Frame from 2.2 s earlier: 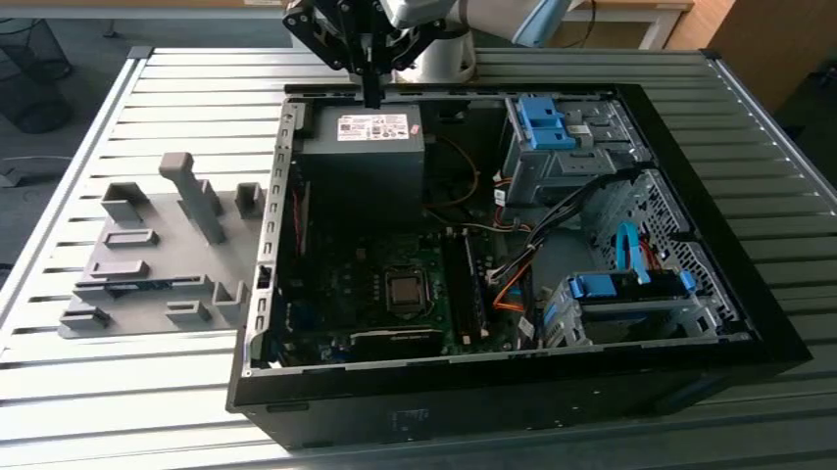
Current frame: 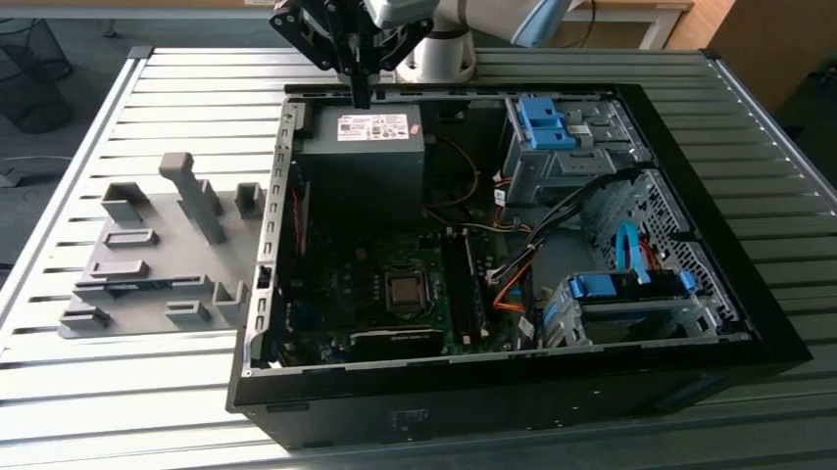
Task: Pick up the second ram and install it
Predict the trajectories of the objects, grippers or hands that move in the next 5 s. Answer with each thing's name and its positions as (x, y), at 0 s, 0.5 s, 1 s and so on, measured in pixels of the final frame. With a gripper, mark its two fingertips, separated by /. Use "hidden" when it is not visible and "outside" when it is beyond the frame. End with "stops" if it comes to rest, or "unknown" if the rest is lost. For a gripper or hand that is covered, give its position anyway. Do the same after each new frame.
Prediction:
gripper: (364, 110)/(363, 110) (363, 110)/(363, 110) (356, 110)/(355, 110) (355, 110)/(355, 110) (354, 110)/(353, 110) (350, 110)/(350, 110) (346, 110)/(346, 110) (342, 110)/(342, 110) (338, 110)/(338, 110) (334, 110)/(333, 110) (330, 110)/(330, 110)

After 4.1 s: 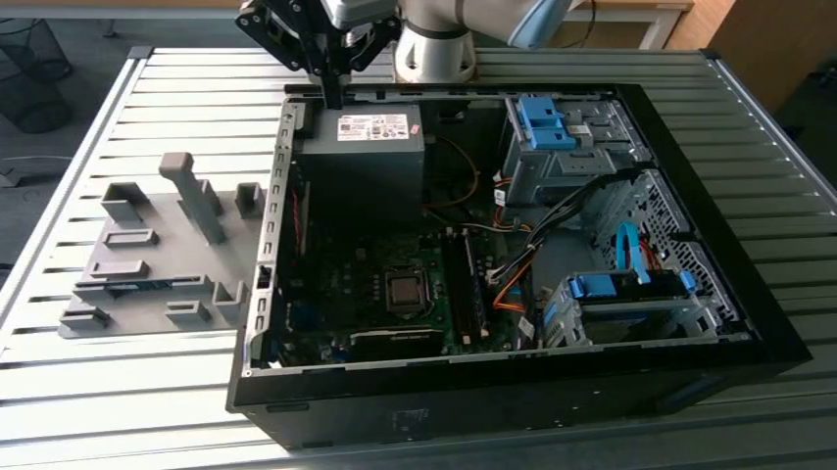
gripper: (338, 110)/(337, 110) (333, 110)/(332, 110) (330, 110)/(330, 110) (330, 110)/(329, 110) (327, 110)/(326, 110) (323, 110)/(323, 110) (319, 110)/(319, 110) (316, 111)/(315, 111) (299, 111)/(299, 111) stops

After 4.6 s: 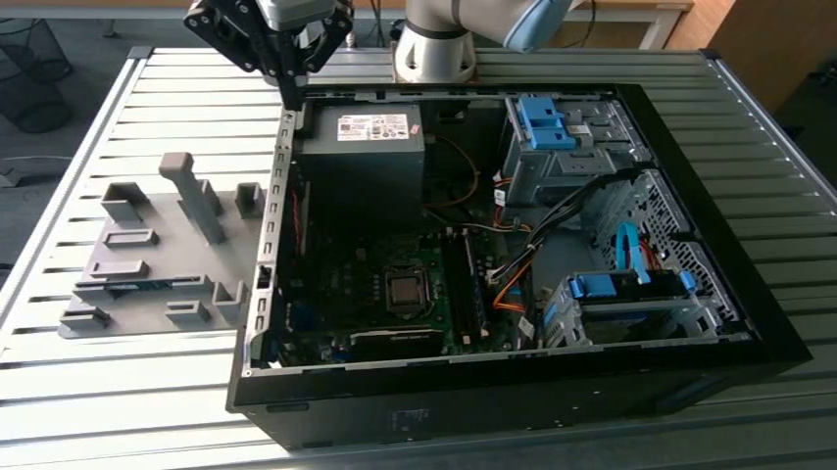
gripper: (298, 111)/(297, 111) (297, 111)/(296, 111) (294, 111)/(294, 111) (291, 111)/(291, 111) (288, 111)/(288, 111) (286, 112)/(285, 111) (284, 112)/(284, 112) stops

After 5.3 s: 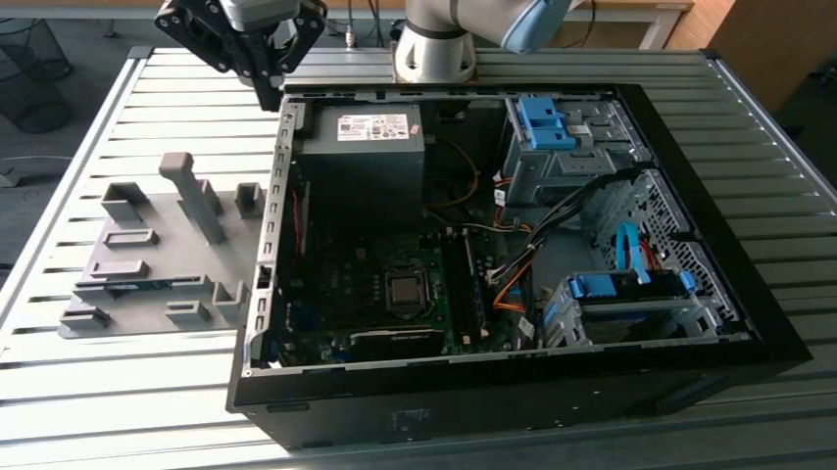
gripper: (276, 112)/(275, 112) (269, 112)/(268, 112) (260, 112)/(259, 112) (256, 113)/(255, 113) (245, 115)/(245, 115) (234, 117)/(233, 117) (229, 117)/(228, 117) (221, 117)/(221, 117) (213, 117)/(212, 117) (204, 117)/(204, 117) (195, 118)/(194, 118)

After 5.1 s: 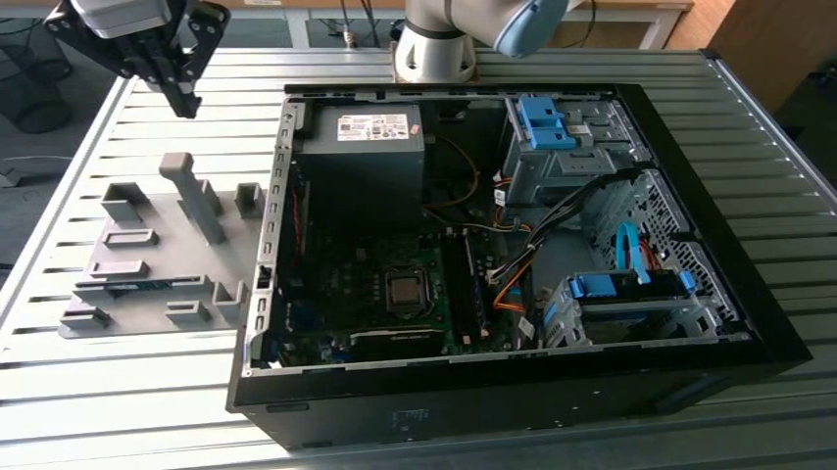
gripper: (193, 118)/(192, 118) (188, 118)/(188, 118) (187, 118)/(187, 118) (186, 118)/(185, 118) (184, 118)/(183, 118) (183, 118)/(182, 118) (181, 118)/(181, 118) (180, 118)/(179, 118) (178, 118)/(177, 118) stops

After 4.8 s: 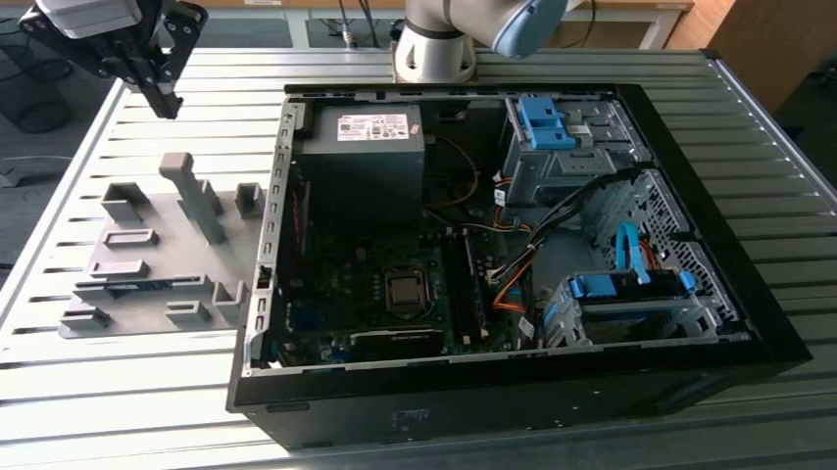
gripper: (174, 118)/(173, 118) (171, 118)/(170, 118) (168, 118)/(168, 118) (166, 118)/(166, 118) (166, 118)/(165, 118) (165, 118)/(165, 118) (152, 119)/(152, 119) (143, 123)/(142, 123) (139, 126)/(138, 126) (135, 130)/(134, 130) (124, 136)/(124, 136)

